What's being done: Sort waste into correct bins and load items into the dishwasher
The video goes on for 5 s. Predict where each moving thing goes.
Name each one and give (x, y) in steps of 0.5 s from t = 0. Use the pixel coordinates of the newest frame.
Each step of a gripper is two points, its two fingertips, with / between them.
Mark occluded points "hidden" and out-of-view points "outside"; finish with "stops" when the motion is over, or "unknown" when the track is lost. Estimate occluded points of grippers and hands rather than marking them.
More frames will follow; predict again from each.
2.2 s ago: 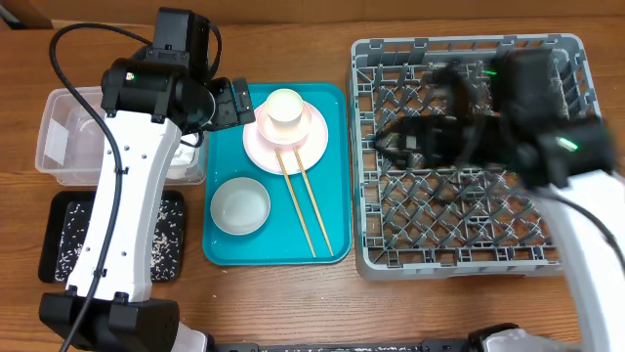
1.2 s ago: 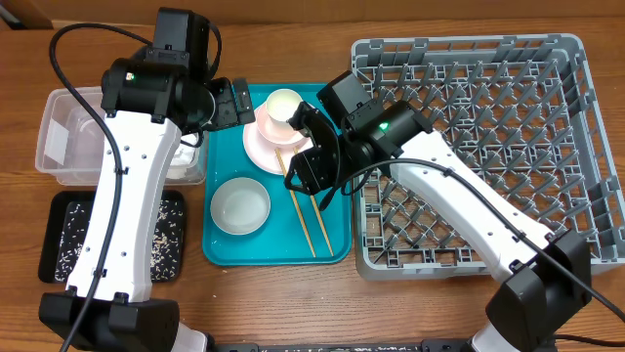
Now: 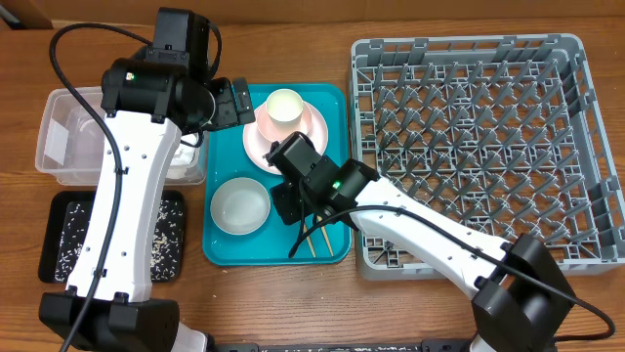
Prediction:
wooden chopstick: (296, 203) (296, 203) (296, 203) (296, 203) (296, 203) (296, 203) (296, 203) (295, 203) (283, 192) (334, 160) (390, 144)
robot's right gripper: (276, 204)/(292, 195) (266, 214)/(306, 193) (280, 199)/(294, 192) (281, 194)/(293, 188) (283, 194)/(295, 189) (284, 195)/(296, 190) (286, 196)/(295, 191) (287, 197)/(294, 194) (278, 191)/(279, 190) (322, 150)/(323, 150) (399, 133)/(400, 133)

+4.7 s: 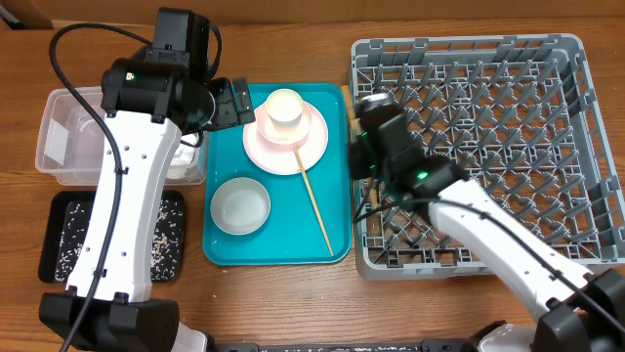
wooden chopstick: (360, 148) (404, 143) (403, 145) (401, 151) (389, 168) stops
robot's right gripper: (357, 143)/(358, 143) (400, 137)/(401, 136) (400, 138)/(401, 138) (398, 144)/(402, 143) (391, 146)/(407, 145) (373, 140)/(389, 139) (308, 158)/(322, 155) (297, 169)/(314, 164) (304, 185)/(320, 180) (305, 189)/(320, 184) (306, 194)/(316, 191)

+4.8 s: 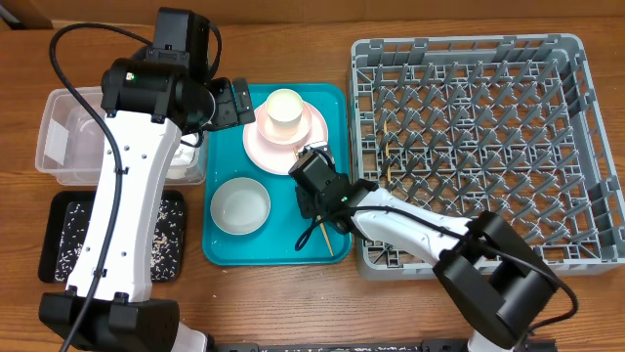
wooden chopstick: (313, 201) (314, 190) (315, 179) (345, 165) (393, 150) (394, 159) (390, 165) stops
robot's left gripper: (191, 124)/(245, 109) (191, 124)/(245, 109) (191, 124)/(245, 109) (191, 124)/(245, 109) (191, 124)/(245, 109) (191, 124)/(245, 109) (191, 124)/(245, 109) (191, 124)/(245, 109) (192, 114)/(246, 100) (154, 118)/(206, 96) (76, 139)/(113, 97)
robot's right gripper: (305, 191)/(320, 187) (306, 194)/(313, 192) (306, 184)/(307, 184) (363, 146)/(364, 146) (403, 142)/(406, 142) (399, 147)/(410, 146) (349, 140)/(364, 140) (327, 151)/(358, 150) (327, 153)/(359, 151) (330, 155)/(358, 154) (312, 109)/(340, 102)

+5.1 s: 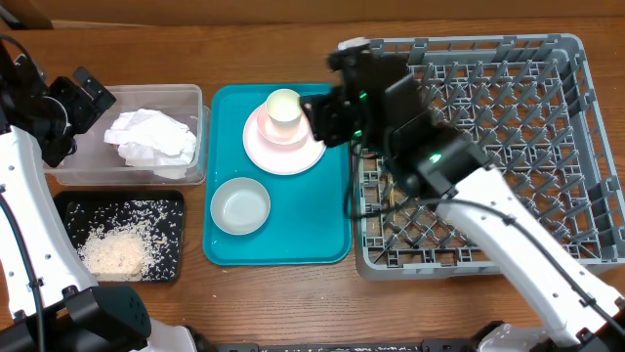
white cup: (284, 109) hidden (284, 109) hidden hidden hidden (301, 90) (341, 84) (381, 78) stops
robot's right gripper: (300, 104)/(329, 92) (263, 111)/(285, 96) (265, 123)/(284, 109) (271, 130)/(287, 118) (276, 130)/(286, 123) (281, 119)/(281, 119) (309, 89)/(309, 89) (390, 69)/(390, 69) (393, 77)/(393, 77) (403, 77)/(403, 77) (397, 76)/(397, 76)

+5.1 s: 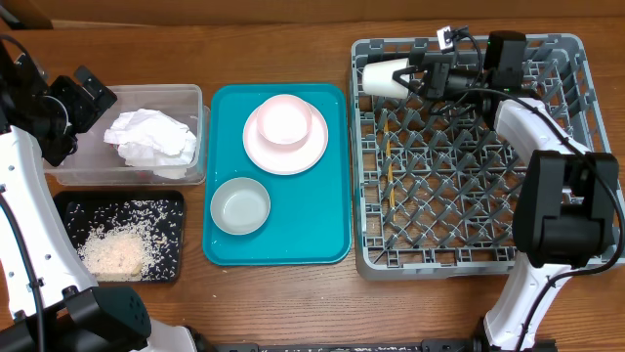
white cup: (386, 78) (379, 79) (386, 89) (390, 91) (396, 93) (400, 96) (403, 99) (406, 101) hidden (405, 102) (405, 107)
robot's right gripper: (394, 76)/(394, 76) (386, 78)/(386, 78) (398, 84)/(399, 85) (402, 83)/(404, 84) (413, 73)/(417, 74) (432, 61)/(436, 64) (354, 102)/(362, 102) (258, 147)/(269, 138) (357, 90)/(366, 88) (419, 84)/(426, 85) (412, 95)/(415, 95)

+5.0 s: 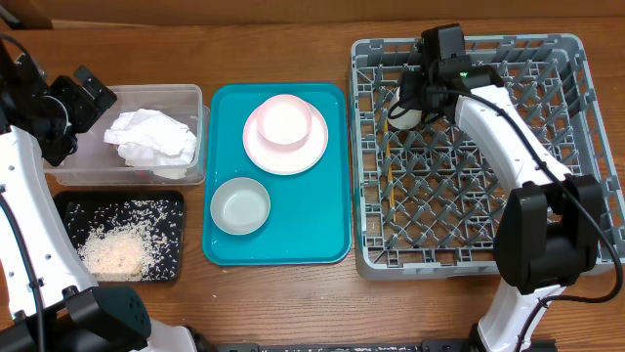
robot's right gripper: (412, 95)/(415, 95) (407, 96)/(410, 96) (334, 105)/(338, 104) (270, 143)/(288, 134) (260, 151)/(281, 133) (259, 144)/(279, 124) (271, 158)/(286, 141) (276, 151)/(287, 139) (273, 146)/(283, 134) (276, 152)/(284, 144) (278, 154)/(285, 147)

